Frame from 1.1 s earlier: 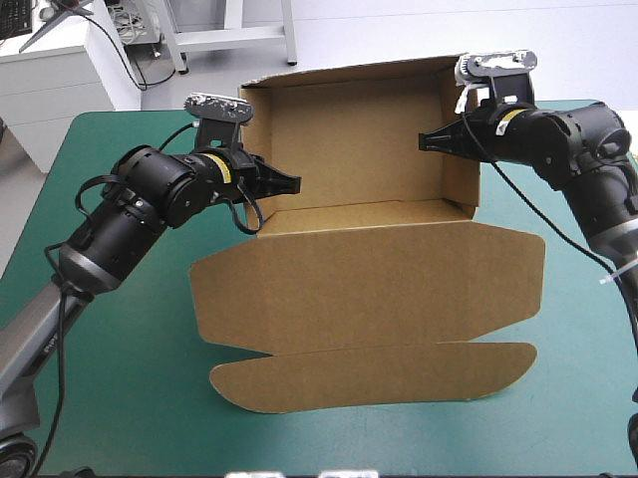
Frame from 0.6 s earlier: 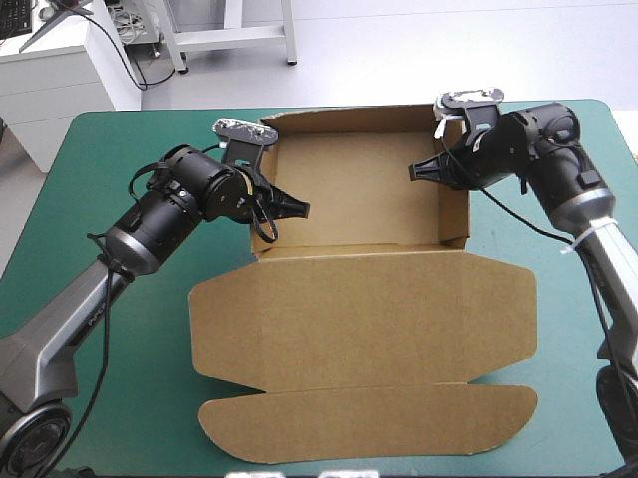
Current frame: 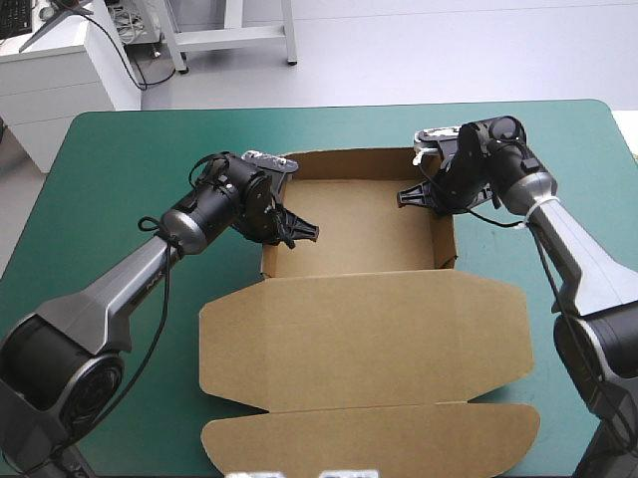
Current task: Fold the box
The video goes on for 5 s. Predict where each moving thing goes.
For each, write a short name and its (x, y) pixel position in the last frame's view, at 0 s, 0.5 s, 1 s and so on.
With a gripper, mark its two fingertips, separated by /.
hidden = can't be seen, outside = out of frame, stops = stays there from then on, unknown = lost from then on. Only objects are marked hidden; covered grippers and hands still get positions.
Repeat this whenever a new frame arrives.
brown cardboard box with lid: (367, 321) (366, 328) (364, 329) (364, 326) (364, 326) (364, 326) (364, 326) (363, 326) (425, 296) (515, 269) (534, 268)
left gripper: (272, 231)/(279, 233) (273, 236)/(282, 239) (251, 243)/(294, 251) (243, 223)/(283, 235) (212, 205)/(245, 218) (185, 236)/(214, 250) (180, 307)/(208, 327) (179, 315)/(208, 335) (180, 310)/(209, 330) stops
right gripper: (433, 210)/(440, 209) (431, 223)/(439, 222) (412, 240)/(456, 231) (417, 228)/(461, 220) (437, 211)/(480, 202) (444, 211)/(487, 201) (422, 223)/(464, 216) (424, 223)/(437, 222) (479, 182)/(486, 181) (607, 168)/(614, 169) (634, 187)/(636, 188)

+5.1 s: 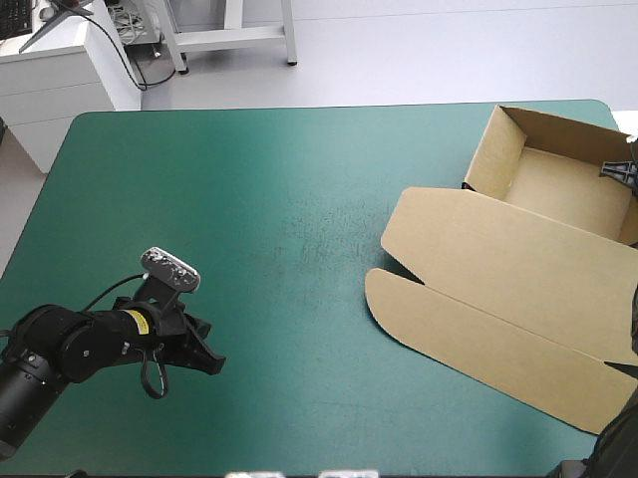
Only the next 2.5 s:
left gripper: (180, 310)/(209, 330) (180, 311)/(210, 331) (180, 312)/(210, 332) (180, 312)/(209, 332) (173, 306)/(205, 325) (162, 321)/(198, 340)
right gripper: (636, 190)/(636, 192) (626, 171)/(636, 181) (621, 145)/(636, 153) (573, 172)/(616, 174) (540, 243)/(584, 237) (535, 322)/(581, 315)

